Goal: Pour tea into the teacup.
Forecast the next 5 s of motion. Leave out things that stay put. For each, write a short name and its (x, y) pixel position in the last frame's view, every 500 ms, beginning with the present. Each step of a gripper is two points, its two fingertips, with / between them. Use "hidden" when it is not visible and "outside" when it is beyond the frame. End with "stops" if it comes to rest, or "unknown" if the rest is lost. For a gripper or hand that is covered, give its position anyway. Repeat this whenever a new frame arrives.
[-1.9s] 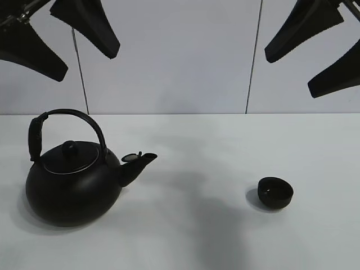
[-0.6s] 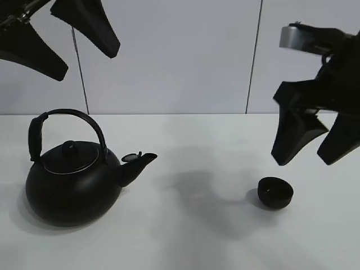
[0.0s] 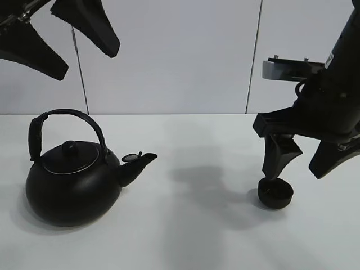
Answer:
small black teacup: (275, 193) (275, 193) (275, 193) (276, 193) (277, 189) (245, 162) (215, 168) (197, 185) (193, 184) stops
right gripper: (269, 179)/(317, 177) (266, 191)/(313, 189) (258, 197)/(302, 196) (259, 198)/(295, 196) (259, 194)/(294, 194) (227, 167)/(262, 166) (197, 173)/(232, 171) (180, 191)/(213, 188) (175, 191)/(209, 189) (173, 194)/(209, 193) (172, 180)/(212, 179)

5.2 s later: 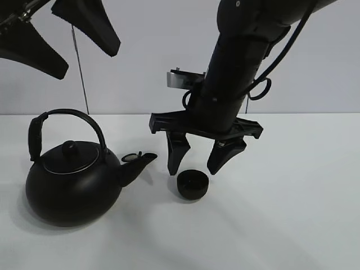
left gripper: (62, 78)/(114, 55) (62, 78)/(114, 55) (62, 78)/(114, 55) (62, 78)/(114, 55) (62, 78)/(114, 55) (63, 74)/(115, 52) (62, 63)/(104, 45) (34, 67)/(50, 55) (16, 81)/(14, 74) (14, 115)/(22, 102) (24, 153)/(44, 131)
right gripper: (172, 174)/(213, 174) (211, 132)/(253, 133) (268, 106)/(316, 113) (287, 95)/(335, 106) (276, 84)/(324, 101) (270, 78)/(317, 96) (270, 77)/(316, 96) stops

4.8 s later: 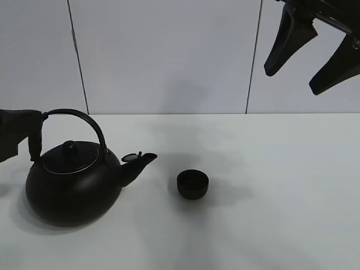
black teapot: (79, 177) (79, 177) (79, 177) (79, 177) (74, 177) (84, 146) (110, 124) (121, 125) (120, 128) (120, 135) (121, 142)
left gripper: (17, 141)/(40, 119) (34, 172)/(48, 148) (47, 166)/(55, 143) (59, 159)/(54, 137) (57, 158)/(47, 136) (66, 125)/(54, 105) (92, 101)/(80, 82) (109, 100)/(92, 82) (114, 100)/(91, 85) (117, 110)/(94, 91) (120, 121)/(98, 96)
right gripper: (269, 75)/(315, 93) (269, 75)/(315, 93) (269, 75)/(315, 93) (268, 74)/(314, 92) (267, 72)/(313, 91) (267, 71)/(312, 90) (267, 71)/(312, 90) (267, 70)/(312, 89) stops

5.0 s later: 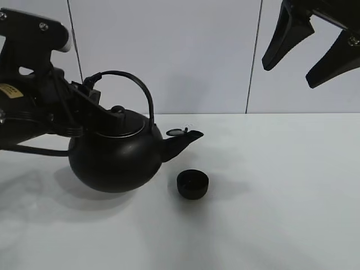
black teapot: (121, 143) (117, 145) (113, 148) (109, 153) (110, 154) (114, 148) (112, 151) (110, 153) (109, 154) stops
left gripper: (120, 122)/(98, 97) (115, 126)/(96, 99) (112, 130)/(94, 102) (110, 134)/(90, 107) (110, 134)/(91, 107) (117, 128)/(97, 101) (116, 134)/(98, 103) (116, 136)/(98, 104) (115, 138)/(98, 105) stops

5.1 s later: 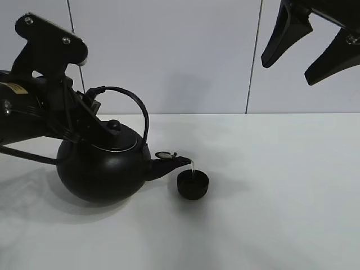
black teapot: (109, 156) (120, 134) (82, 161) (78, 168) (74, 174) (72, 179) stops
left gripper: (115, 140)/(98, 106) (117, 108)/(94, 92) (65, 136)/(49, 119) (63, 144)/(47, 125) (62, 151)/(45, 132) (60, 157)/(43, 137) (60, 155)/(45, 134) (56, 144)/(52, 126) (51, 155)/(53, 138) (40, 159)/(50, 141) (15, 140)/(43, 117)

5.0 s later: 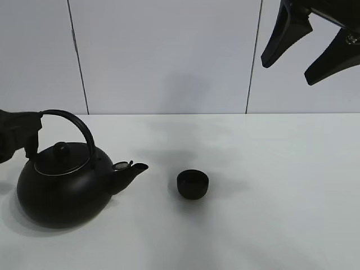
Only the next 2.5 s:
left gripper: (13, 143)/(40, 120) (34, 95)/(67, 79) (64, 52)/(100, 46) (88, 65)/(134, 48) (90, 72)/(138, 51) (88, 76)/(136, 54)

